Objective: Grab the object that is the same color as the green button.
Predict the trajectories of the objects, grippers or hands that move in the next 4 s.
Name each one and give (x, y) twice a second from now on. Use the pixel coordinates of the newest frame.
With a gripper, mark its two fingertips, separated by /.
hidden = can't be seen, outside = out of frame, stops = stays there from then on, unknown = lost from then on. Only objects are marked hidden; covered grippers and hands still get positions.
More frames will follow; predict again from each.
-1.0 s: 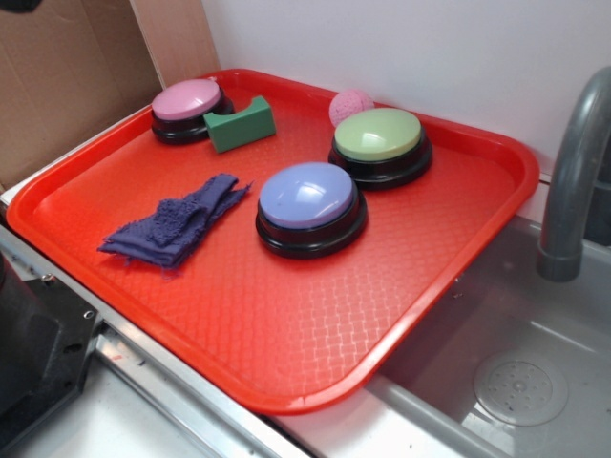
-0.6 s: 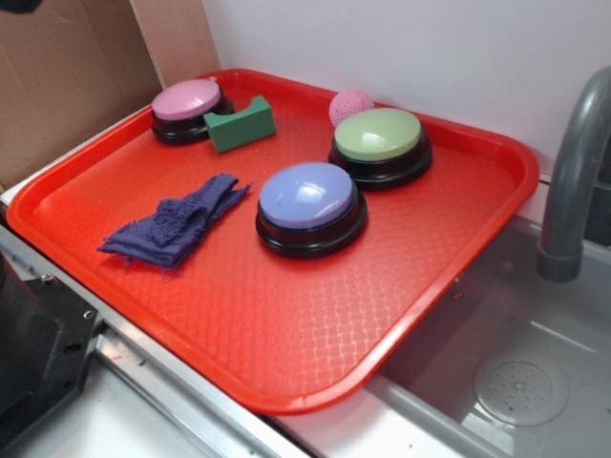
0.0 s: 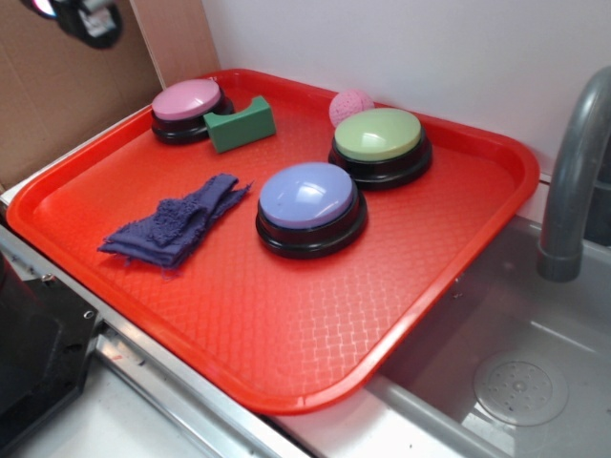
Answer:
green arch block: (241, 125) (241, 125) (241, 125) (243, 123) (246, 123) (253, 123) (245, 127) (211, 104) (151, 79)
robot's right gripper: (72, 20)/(114, 41) (141, 51)/(178, 82) (210, 87)/(235, 123) (249, 105)/(270, 140) (263, 115)/(276, 140) (270, 117)/(280, 139) (262, 122)/(273, 141) (233, 106)/(254, 119) (166, 76)/(194, 85)

